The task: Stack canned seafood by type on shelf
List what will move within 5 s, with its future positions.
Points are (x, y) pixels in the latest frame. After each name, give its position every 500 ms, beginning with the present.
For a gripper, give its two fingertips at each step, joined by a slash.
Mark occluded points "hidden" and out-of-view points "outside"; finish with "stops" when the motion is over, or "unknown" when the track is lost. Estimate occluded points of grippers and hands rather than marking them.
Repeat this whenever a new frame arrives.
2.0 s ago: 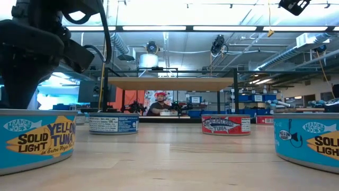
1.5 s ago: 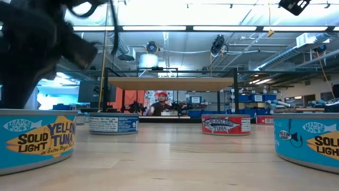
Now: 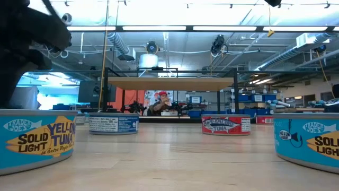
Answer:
red tuna can: hidden hidden hidden hidden (100, 11) (142, 8) (184, 4) (191, 3) (195, 1) (198, 13) (199, 27)
robot's left gripper: outside (3, 121)/outside outside outside outside outside outside outside outside outside outside
robot's right gripper: outside outside outside outside outside outside outside outside outside outside (204, 17)/(202, 20)

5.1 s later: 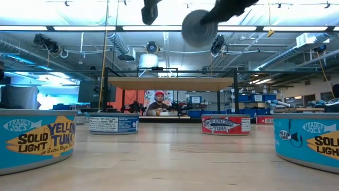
red tuna can: (200, 29) (175, 53) (168, 72) (169, 72) (168, 72) (166, 73) (164, 73) (166, 75) (169, 78) stops
robot's left gripper: outside outside outside outside (134, 3)/outside (132, 6)/outside (133, 9)/outside (134, 12)/(133, 2) (134, 12)/(133, 2) (134, 14)/(133, 4) (134, 16)/(133, 6)
robot's right gripper: (201, 25)/(199, 27) (168, 50)/(169, 48) (166, 71)/(168, 67) (167, 74)/(169, 70) (165, 74)/(169, 71) (159, 66)/(167, 68) (159, 62)/(164, 66) (165, 69)/(165, 70) (169, 75)/(170, 75) (167, 77)/(167, 77) (167, 70)/(168, 70)

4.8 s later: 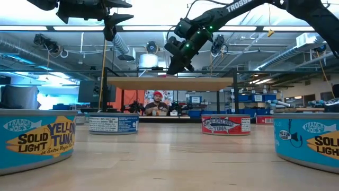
robot's left gripper: (134, 16)/(133, 6) (134, 15)/(133, 6) (133, 12)/(132, 7) (137, 25)/(137, 25) (145, 20)/(145, 20) (146, 18)/(146, 18) (151, 34)/(151, 33) (163, 39)/(163, 39) (165, 34)/(165, 34) stops
robot's right gripper: (166, 76)/(166, 76) (168, 45)/(168, 45) (169, 36)/(169, 36) (197, 34)/(197, 34) (210, 28)/(210, 28) (203, 48)/(204, 48) (237, 43)/(236, 47) (281, 35)/(278, 45) (275, 35)/(274, 56) (302, 109)/(297, 120) (302, 111)/(297, 118)

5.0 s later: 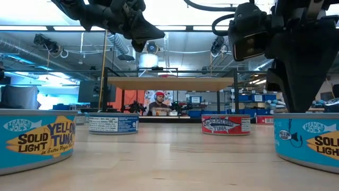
blue and yellow tuna can: (323, 143) (325, 145) (326, 145) (320, 143) (306, 138) (291, 132) (250, 110) (203, 85) (191, 78) (183, 71) (178, 68)
robot's left gripper: (164, 35)/(164, 34) (163, 38)/(162, 38) (163, 38)/(163, 38) (163, 38)/(163, 38) (163, 38)/(162, 38) (163, 38)/(163, 38) (152, 41)/(152, 38) (151, 43)/(149, 18) (162, 67)/(161, 32) (172, 71)/(172, 37) (171, 70)/(171, 37)
robot's right gripper: (302, 111)/(297, 118) (313, 121)/(306, 128) (304, 97)/(297, 113) (316, 112)/(307, 123) (316, 121)/(312, 127) (282, 110)/(281, 110) (237, 81)/(237, 82) (205, 63)/(205, 63) (199, 60)/(199, 60) (194, 56)/(194, 56) (190, 53)/(190, 53)

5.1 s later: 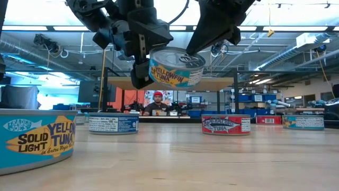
blue and yellow tuna can: (177, 68) (175, 66) (180, 34) (168, 40) (153, 52) (144, 65) (141, 67) (141, 69) (141, 73) stops
robot's left gripper: (171, 69)/(171, 39) (171, 62)/(170, 45) (174, 34)/(173, 20) (161, 36)/(162, 26) (147, 53)/(151, 46) (137, 63)/(143, 57) (133, 67)/(140, 60) (132, 68)/(139, 61) (137, 63)/(142, 57) (145, 54)/(145, 54) (149, 63)/(149, 63)
robot's right gripper: (189, 53)/(189, 53) (189, 48)/(189, 49) (193, 12)/(196, 16) (185, 20)/(185, 20) (194, 29)/(194, 29) (197, 23)/(197, 23) (189, 17)/(189, 17) (188, 18)/(188, 18) stops

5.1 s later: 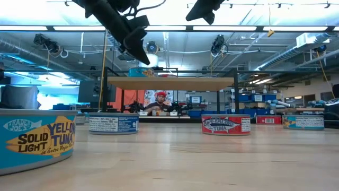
blue and yellow tuna can: (141, 73) (141, 74) (138, 77) (134, 79) stops
robot's left gripper: (149, 64)/(149, 64) (143, 73)/(143, 73) (149, 71)/(149, 71) (153, 75)/(153, 75) (143, 80)/(143, 80) (152, 67)/(152, 67) (170, 74)/(170, 74) (167, 74)/(167, 74) (167, 65)/(167, 65) (165, 57)/(165, 57) (166, 77)/(166, 77)
robot's right gripper: (187, 18)/(187, 19) (187, 17)/(187, 17) (186, 17)/(186, 17) (186, 17)/(186, 17) (187, 18)/(187, 18) (187, 20)/(187, 21) (188, 26)/(188, 26) (188, 26)/(188, 26) (196, 40)/(196, 40) (202, 60)/(202, 61) (202, 61)/(202, 61)

